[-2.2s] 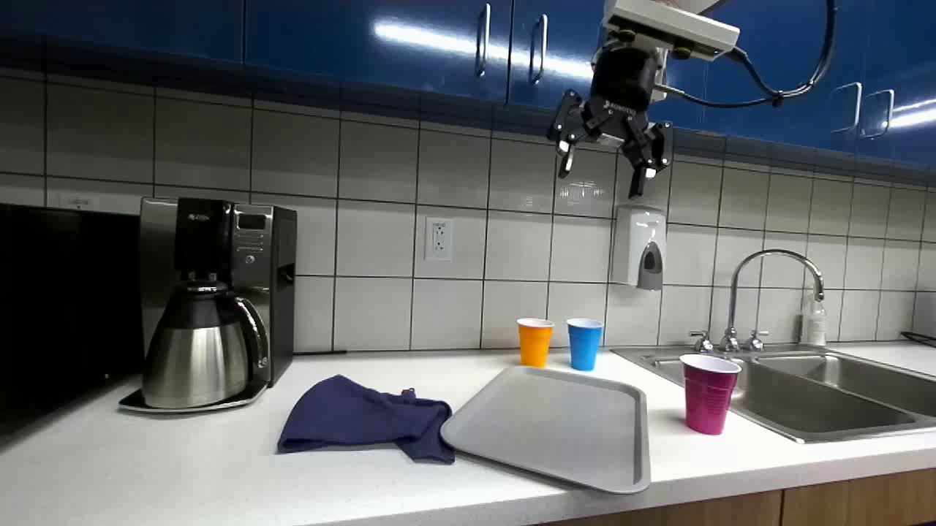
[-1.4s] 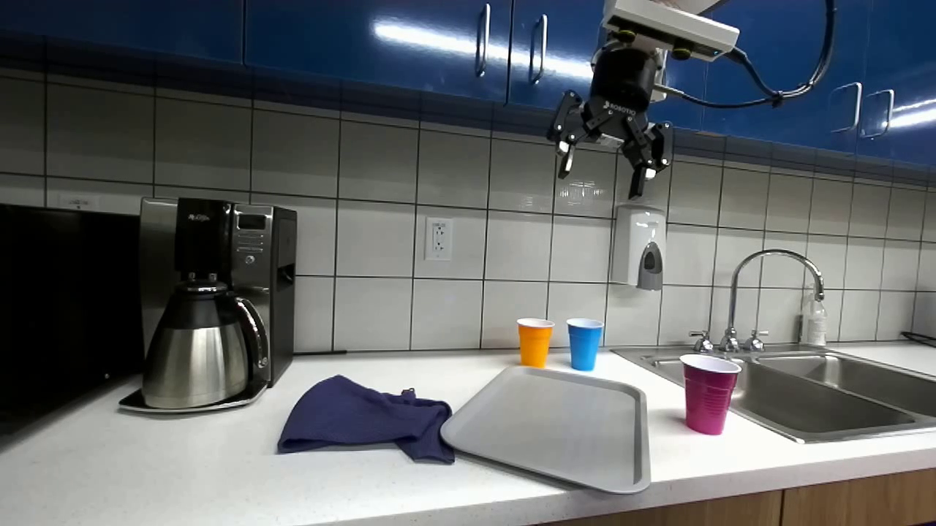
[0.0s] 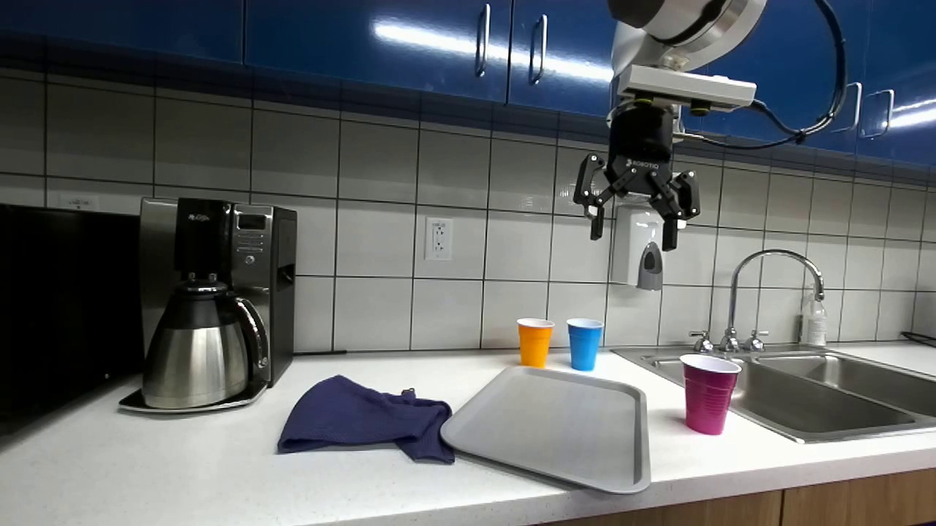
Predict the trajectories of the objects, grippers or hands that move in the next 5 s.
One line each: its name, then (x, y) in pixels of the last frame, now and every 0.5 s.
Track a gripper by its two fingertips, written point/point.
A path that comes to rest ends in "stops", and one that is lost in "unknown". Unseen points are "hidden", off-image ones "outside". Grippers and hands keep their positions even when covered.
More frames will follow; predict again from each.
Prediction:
gripper: (666, 251)/(601, 240) (684, 268)/(621, 260) (706, 290)/(652, 285) (700, 306)/(656, 302) (685, 323)/(646, 322) (671, 340)/(635, 341) (671, 339)/(635, 340) (682, 338)/(645, 339) (694, 339)/(656, 340) (708, 345)/(670, 346) (717, 354)/(678, 356)

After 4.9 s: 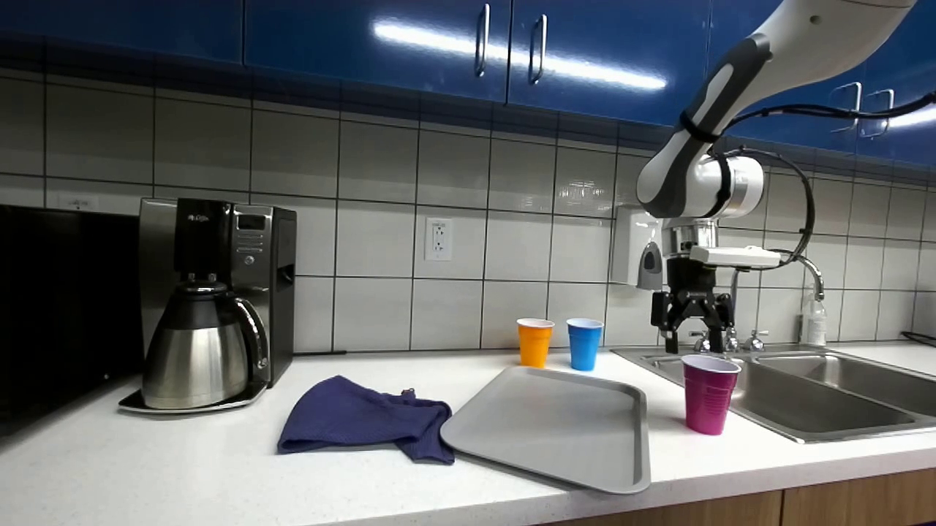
magenta plastic cup: (709, 393) (709, 393) (709, 393) (709, 393) (709, 393) (707, 394) (702, 388) (691, 364) (671, 355) (636, 368) (620, 378)
gripper: (715, 352)/(676, 354) (719, 361)/(680, 363) (703, 368)/(666, 372) (698, 377)/(661, 382) (694, 385)/(666, 389) (686, 390)/(679, 391) (688, 385)/(686, 385) (677, 357)/(674, 357) (654, 344)/(652, 344) (618, 359)/(616, 359) (601, 370)/(599, 371)

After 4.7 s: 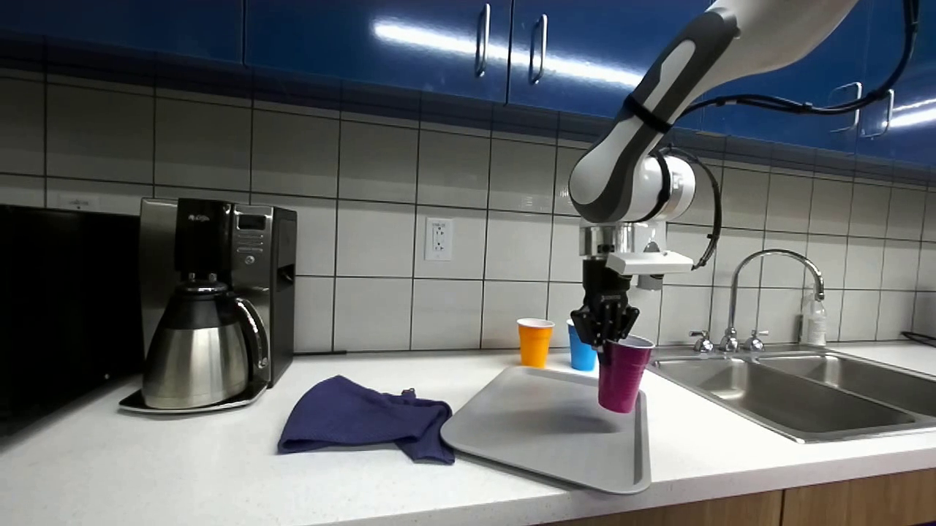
magenta plastic cup: (623, 374) (619, 380) (616, 386) stops
gripper: (607, 364)/(605, 365) (602, 372)/(599, 372) (599, 377)/(597, 378) (601, 384)/(597, 385) (611, 380)/(587, 387) (615, 361)/(578, 370) (618, 340)/(577, 344) (623, 313)/(581, 315) (624, 317)/(581, 319) (621, 314)/(580, 317) (608, 311)/(569, 315)

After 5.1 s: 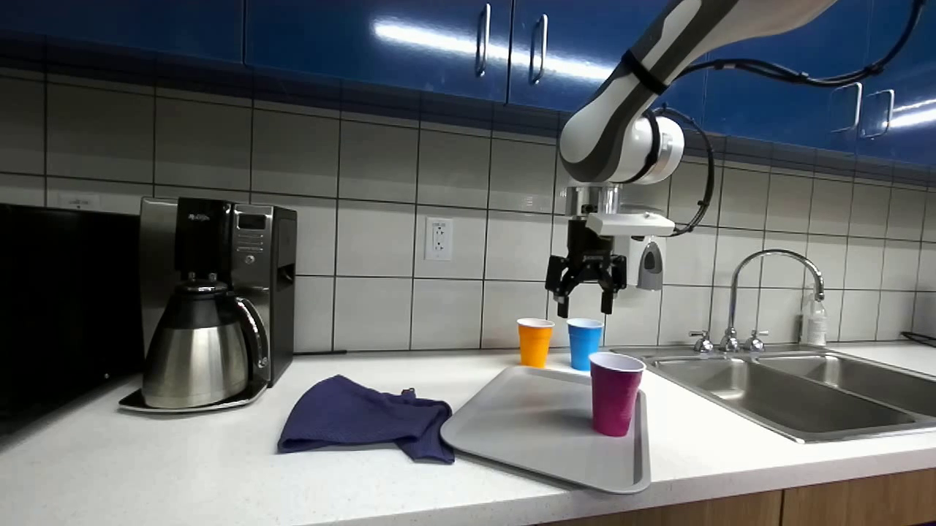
gripper: (604, 313)/(566, 317) (576, 331)/(541, 337) (555, 334)/(521, 340) (539, 325)/(507, 331) (527, 317)/(496, 323) (523, 313)/(493, 319) (524, 318)/(494, 324) (528, 324)/(498, 330) (531, 328)/(501, 335) (524, 333)/(509, 336) (522, 332)/(520, 332)

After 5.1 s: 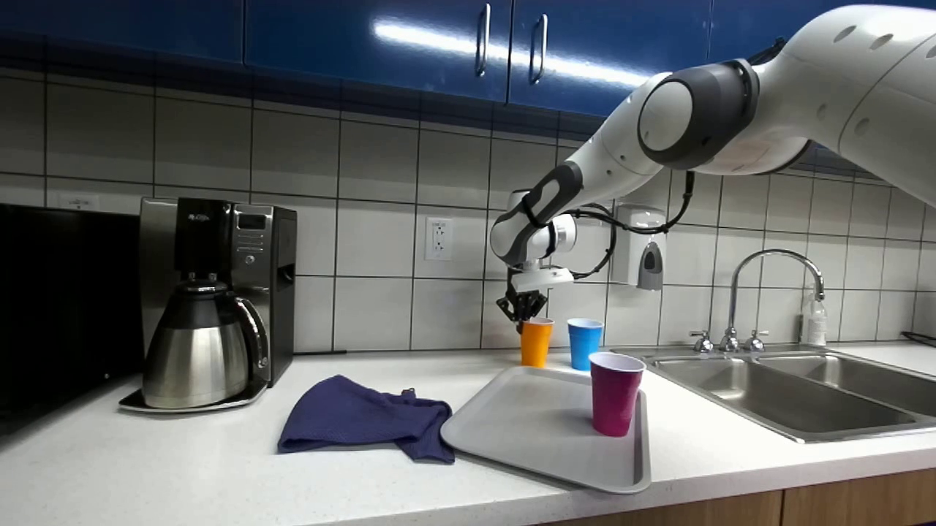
orange plastic cup: (535, 342) (532, 338) (532, 332) (533, 328) (536, 331) (538, 333) (542, 340) (547, 350) (549, 359) (549, 364) (547, 367)
gripper: (522, 332)/(521, 332) (520, 327)/(518, 327) (517, 318)/(515, 319) (520, 316)/(518, 316) (521, 320)/(519, 320) (521, 320)/(519, 320) (526, 327)/(525, 327) (531, 337)/(530, 338) (534, 346)/(533, 346) (534, 351)/(532, 351) (540, 351)/(528, 356)

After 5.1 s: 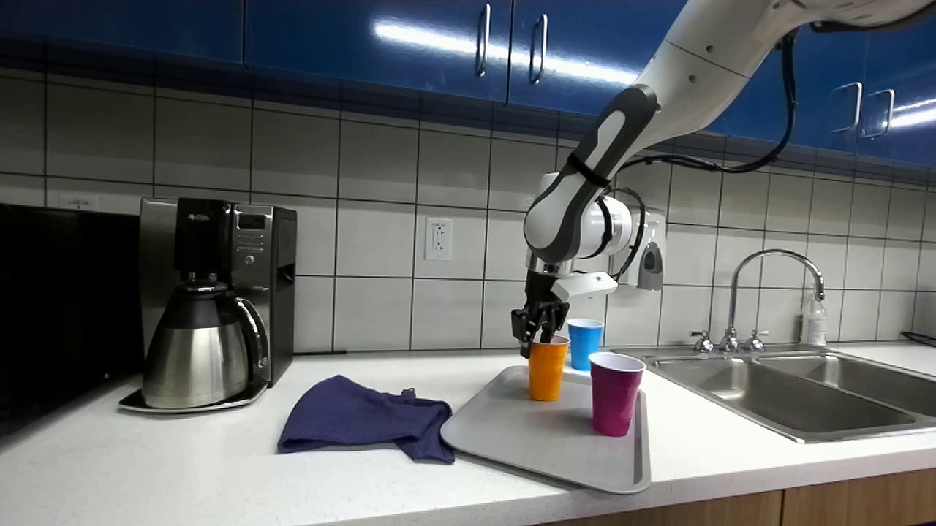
gripper: (542, 350)/(526, 356) (546, 341)/(518, 352) (540, 324)/(512, 333) (552, 307)/(523, 315) (565, 299)/(536, 306) (568, 305)/(538, 310) (569, 311)/(538, 316) (573, 311)/(542, 315) (580, 316)/(548, 321) (582, 324)/(550, 329) (585, 329)/(553, 334)

